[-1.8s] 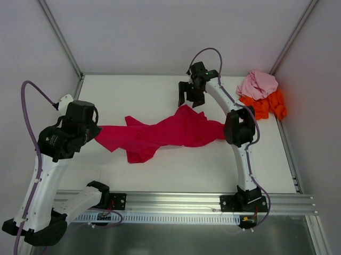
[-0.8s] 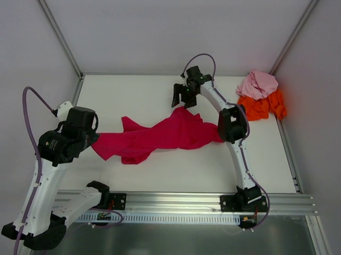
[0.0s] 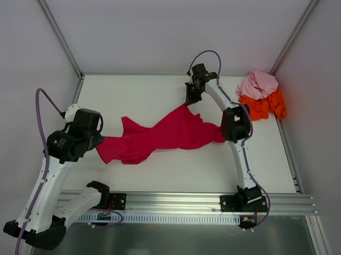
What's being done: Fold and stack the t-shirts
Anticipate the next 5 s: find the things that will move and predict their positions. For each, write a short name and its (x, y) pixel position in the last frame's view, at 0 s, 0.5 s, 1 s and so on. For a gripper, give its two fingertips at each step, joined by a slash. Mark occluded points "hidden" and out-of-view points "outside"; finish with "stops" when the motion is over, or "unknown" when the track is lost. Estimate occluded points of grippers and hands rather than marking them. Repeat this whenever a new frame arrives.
crimson t-shirt: (162, 135) (174, 118) (168, 112) (170, 98) (172, 92) (175, 87) (175, 84) (181, 88) (182, 92) (178, 90) (178, 82)
robot's left gripper: (97, 139)/(97, 138) (113, 109)/(114, 109) (110, 82)/(110, 81) (105, 58)/(106, 58) (113, 45)/(114, 45) (125, 34)/(126, 33) (99, 38)/(100, 38) (99, 47)/(100, 47) (111, 48)/(111, 48) (115, 43)/(116, 43) (103, 31)/(103, 31)
robot's right gripper: (186, 105)/(186, 105) (223, 70)/(223, 70) (239, 70)/(239, 70) (250, 56)/(250, 56) (246, 51)/(246, 51) (244, 41)/(244, 41) (275, 37)/(275, 37) (277, 56)/(277, 56) (269, 60)/(269, 60) (257, 56)/(257, 56) (278, 53)/(278, 53)

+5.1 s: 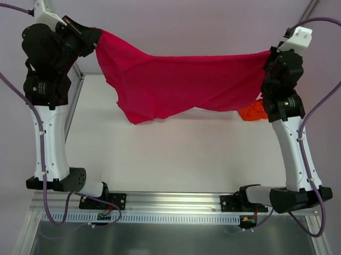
crimson t-shirt: (178, 80) (177, 94) (179, 88) (180, 84) (176, 86) (178, 101) (182, 126) (185, 134) (185, 137) (185, 136) (185, 133)
robot's left gripper: (100, 30)/(100, 30) (110, 31)/(110, 31) (115, 29)/(116, 29) (105, 46)/(106, 46) (109, 43)/(110, 42) (125, 70)/(125, 69) (126, 105)/(126, 105) (126, 132)/(127, 132) (122, 152)/(123, 151) (117, 155)/(117, 155) (114, 136)/(114, 136)
robot's right gripper: (281, 53)/(281, 53) (267, 55)/(267, 55) (252, 42)/(252, 42) (250, 40)/(250, 40) (250, 40)/(250, 40) (254, 76)/(254, 76) (252, 128)/(252, 128) (254, 152)/(254, 152) (254, 167)/(254, 167) (263, 160)/(263, 160) (258, 153)/(258, 153)

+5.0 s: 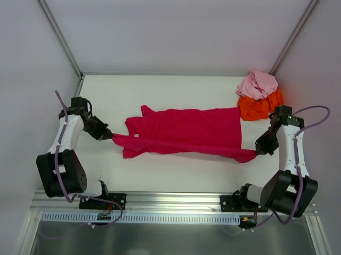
crimson t-shirt: (185, 133) (184, 132) (183, 131) (183, 131) (183, 131) (183, 131) (183, 131) (183, 131) (183, 131) (181, 130) (177, 128)
robot's left gripper: (114, 137)/(114, 137) (120, 124)/(120, 124) (116, 122)/(127, 110) (120, 116)/(132, 104) (139, 104)/(148, 94) (144, 108)/(154, 99) (138, 112)/(149, 104) (142, 111)/(151, 104) (147, 106)/(148, 106) (137, 106)/(137, 106) (119, 89)/(119, 89)
robot's right gripper: (258, 154)/(258, 154) (254, 139)/(254, 139) (244, 128)/(257, 134) (236, 115)/(250, 121) (227, 95)/(240, 100) (226, 99)/(239, 104) (226, 101)/(239, 106) (223, 102)/(236, 106) (222, 103)/(235, 107) stops

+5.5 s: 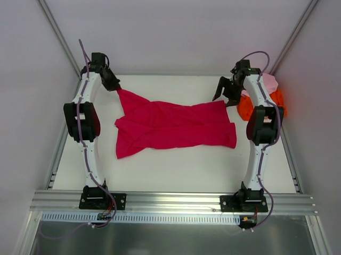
robot's left gripper: (121, 88)/(121, 88) (123, 94)/(124, 93) (122, 95)/(123, 95) (115, 97)/(128, 88) (122, 107)/(137, 97) (123, 137)/(137, 127) (126, 131)/(139, 122) (127, 132)/(139, 123) (126, 135)/(138, 126) (133, 130)/(133, 130) (130, 131)/(137, 126)
robot's right gripper: (213, 101)/(225, 106) (211, 100)/(223, 105) (221, 99)/(234, 103) (219, 106)/(232, 110) (219, 98)/(232, 102) (213, 97)/(226, 100) stops

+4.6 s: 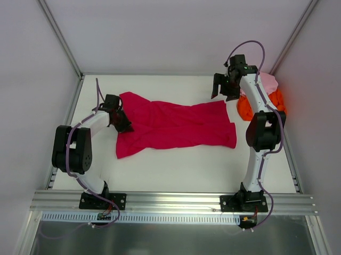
robot's left gripper: (133, 130)/(133, 130) (130, 131)/(136, 127) (127, 137)/(134, 133) (127, 138)/(134, 133) (130, 133)/(137, 129) (130, 132)/(137, 127) (133, 133)/(134, 132) (134, 125)/(134, 125) (134, 119)/(134, 118) (132, 114)/(139, 110) (131, 121)/(137, 118)

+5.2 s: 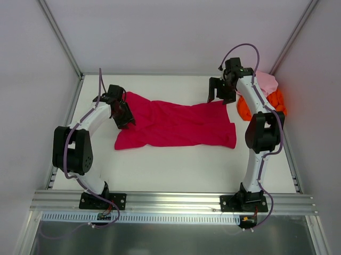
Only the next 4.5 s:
robot's left gripper: (129, 128)/(135, 125) (131, 130)/(135, 128) (133, 130)/(139, 127) (136, 128)/(137, 128) (139, 109)/(139, 109) (135, 108)/(150, 101) (131, 107)/(146, 101) (120, 100)/(134, 92) (118, 101)/(132, 93) (122, 99)/(135, 91)
robot's right gripper: (208, 102)/(222, 104) (209, 103)/(222, 104) (209, 103)/(223, 104) (209, 103)/(223, 104) (208, 104)/(222, 105) (209, 103)/(223, 104) (209, 102)/(223, 103) (208, 96)/(222, 98) (211, 102)/(225, 105) (210, 108)/(224, 111)

